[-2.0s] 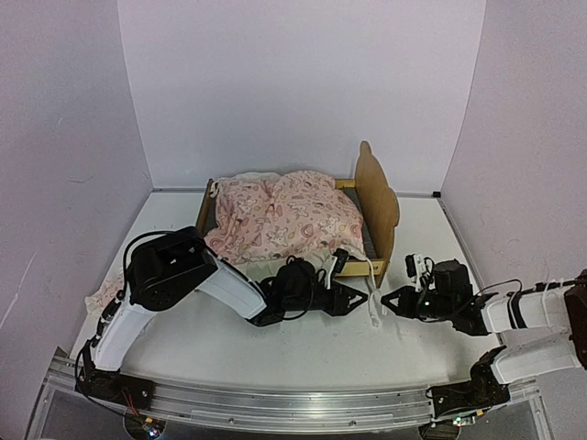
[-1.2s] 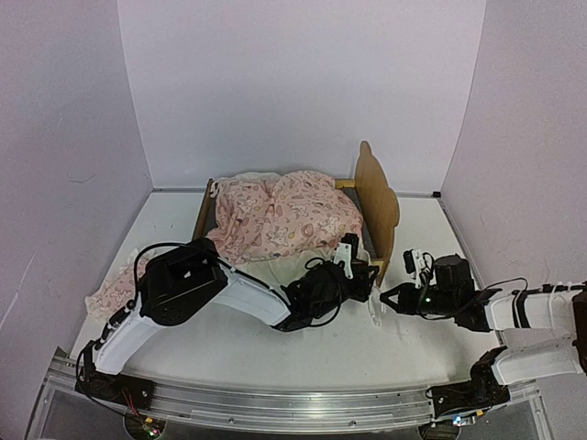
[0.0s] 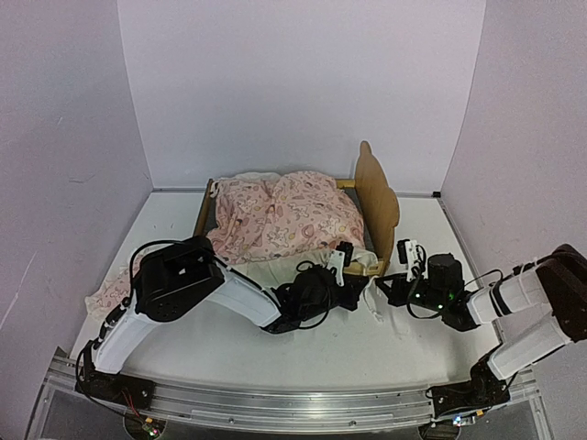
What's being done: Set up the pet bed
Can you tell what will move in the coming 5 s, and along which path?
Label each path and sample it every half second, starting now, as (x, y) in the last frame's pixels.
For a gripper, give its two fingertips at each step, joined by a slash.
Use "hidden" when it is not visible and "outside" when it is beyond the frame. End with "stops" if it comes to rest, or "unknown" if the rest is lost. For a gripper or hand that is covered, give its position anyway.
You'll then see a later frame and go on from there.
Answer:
robot's left gripper: (366, 281)/(367, 281) (365, 285)/(366, 285) (363, 286)/(364, 286) (335, 288)/(352, 302) (339, 263)/(345, 271) (348, 271)/(350, 277) (352, 269)/(355, 278) (355, 267)/(357, 276) (355, 266)/(358, 277) (356, 271)/(357, 272) (354, 265)/(354, 266)
robot's right gripper: (377, 280)/(378, 280) (364, 274)/(365, 274) (358, 271)/(359, 270) (355, 270)/(356, 270) (360, 273)/(361, 273) (359, 274)/(360, 273) (359, 274)/(360, 274) (358, 272)/(359, 272) (358, 271)/(359, 271) (358, 270)/(359, 269) (365, 268)/(369, 266)

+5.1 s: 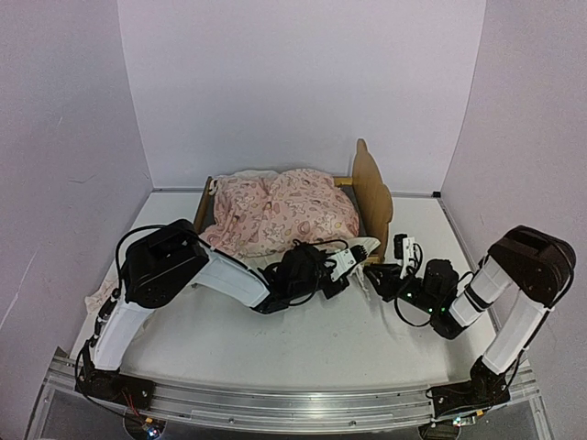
wooden pet bed frame: (297, 219) (296, 219) (296, 219) (297, 219) (302, 221) (305, 222) (305, 223) (307, 227) stops
large pink cushion with white ruffle and ties: (278, 223) (277, 223) (277, 223) (278, 223) (281, 225) (283, 225) (283, 227) (285, 232) (282, 234) stops
robot's left gripper: (353, 265)/(353, 266) (348, 266)/(348, 266) (348, 266)/(349, 266) (350, 267)/(350, 267) (360, 270)/(360, 271) (373, 261)/(374, 262) (371, 260)/(371, 260) (375, 266)/(375, 266) (359, 273)/(359, 274) (367, 250)/(368, 251) (360, 254)/(361, 255)
robot's right gripper: (365, 268)/(371, 266) (367, 287)/(378, 286) (353, 289)/(370, 287) (347, 284)/(362, 281) (369, 292)/(370, 292) (369, 297)/(370, 297) (380, 312)/(381, 312) (374, 305)/(375, 305) (372, 300)/(373, 300) (367, 305)/(368, 305) (377, 282)/(377, 281)

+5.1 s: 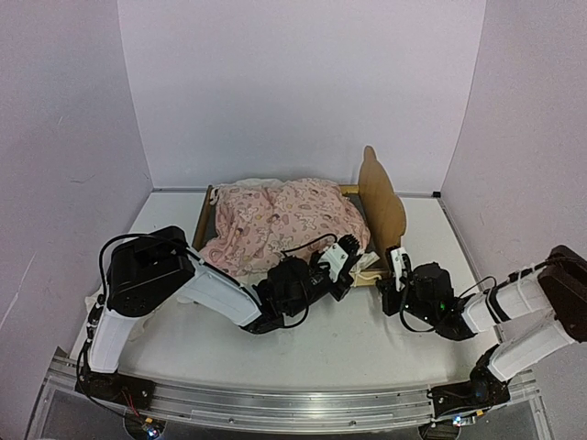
large pink cushion with white ruffle and ties: (280, 235) (277, 239) (275, 243) (275, 245) (276, 246) (273, 250) stops
robot's left gripper: (359, 255)/(360, 255) (360, 248)/(360, 249) (345, 283)/(346, 283) (343, 295)/(344, 295) (331, 290)/(332, 290) (331, 321)/(341, 345) (281, 245)/(298, 264) (178, 231)/(203, 225) (173, 260)/(193, 256) (183, 266)/(199, 263) (186, 270)/(198, 268)
robot's right gripper: (379, 281)/(380, 281) (407, 279)/(408, 279) (397, 281)/(398, 282) (398, 277)/(399, 277) (400, 276)/(400, 276) (418, 263)/(435, 275) (351, 266)/(372, 261) (351, 247)/(381, 257) (352, 244)/(368, 251) (358, 263)/(377, 269) (355, 253)/(374, 258)

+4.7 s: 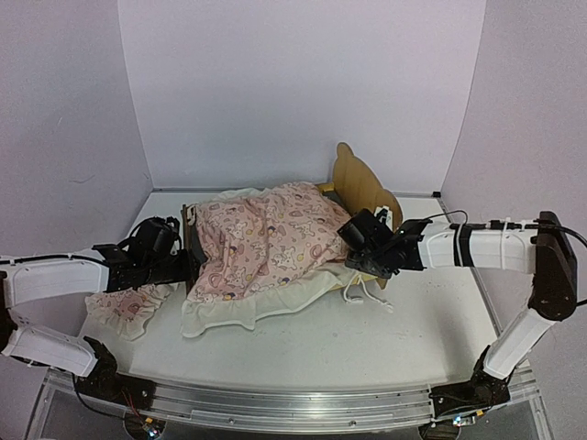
wooden pet bed frame: (296, 232) (296, 232) (301, 233) (303, 233) (304, 234) (304, 234) (307, 233) (329, 239) (338, 240) stops
large pink cushion with white ruffle and ties: (272, 251) (272, 251) (278, 253) (280, 253) (282, 254) (283, 254) (289, 252) (322, 250) (327, 250) stops
robot's left gripper: (185, 267)/(198, 264) (187, 272)/(196, 270) (188, 269)/(196, 267) (191, 267)/(197, 265) (190, 269)/(200, 267) (180, 260)/(203, 256) (184, 256)/(208, 253) (194, 245)/(218, 242) (255, 262)/(273, 266) (285, 285)/(291, 288) (295, 282)/(295, 282)
robot's right gripper: (355, 254)/(374, 260) (361, 257)/(370, 260) (380, 266)/(380, 266) (383, 269)/(384, 269) (386, 287)/(396, 284) (377, 225)/(411, 209) (393, 217)/(419, 203) (426, 202)/(443, 193) (362, 203)/(390, 186) (306, 323)/(319, 302) (271, 326)/(290, 314)

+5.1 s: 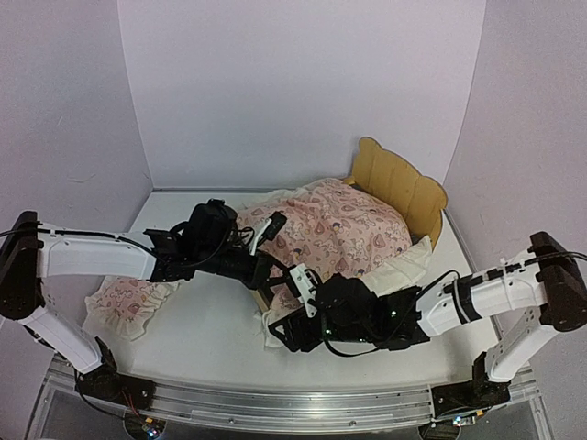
large pink cushion with white ruffle and ties: (327, 250) (327, 249) (326, 247) (326, 243) stops
robot's left gripper: (294, 277)/(294, 277) (249, 253)/(265, 259) (263, 271)/(276, 278) (276, 280)/(289, 288) (244, 274)/(266, 264) (266, 274)/(276, 280) (290, 300)/(292, 310) (296, 298)/(297, 302) (324, 310)/(324, 310) (321, 320)/(321, 320) (304, 314)/(305, 316)
robot's right gripper: (271, 327)/(291, 316) (285, 321)/(286, 320) (315, 295)/(315, 295) (311, 294)/(311, 294) (303, 258)/(303, 258) (319, 259)/(320, 259) (322, 259)/(322, 259) (323, 259)/(323, 259) (325, 257)/(326, 257) (343, 265)/(343, 265) (347, 281)/(347, 281)

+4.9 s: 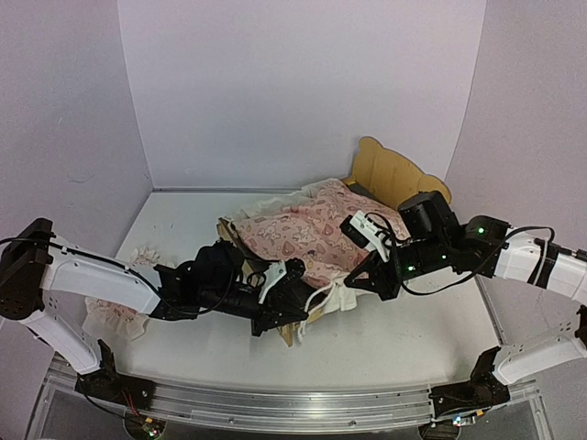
robot's left gripper: (306, 314)/(306, 316) (302, 313)/(302, 313) (313, 314)/(315, 322) (317, 318)/(318, 322) (317, 310)/(319, 314) (315, 310)/(315, 311) (298, 302)/(298, 302) (307, 275)/(307, 276) (314, 301)/(314, 302) (321, 300)/(321, 300) (321, 300)/(321, 300)
robot's right gripper: (346, 282)/(347, 282) (346, 276)/(346, 276) (346, 275)/(346, 275) (345, 273)/(345, 272) (345, 273)/(345, 273) (344, 272)/(344, 271) (344, 272)/(344, 271) (344, 272)/(344, 271) (345, 271)/(345, 271) (339, 271)/(339, 271) (328, 280)/(338, 277)

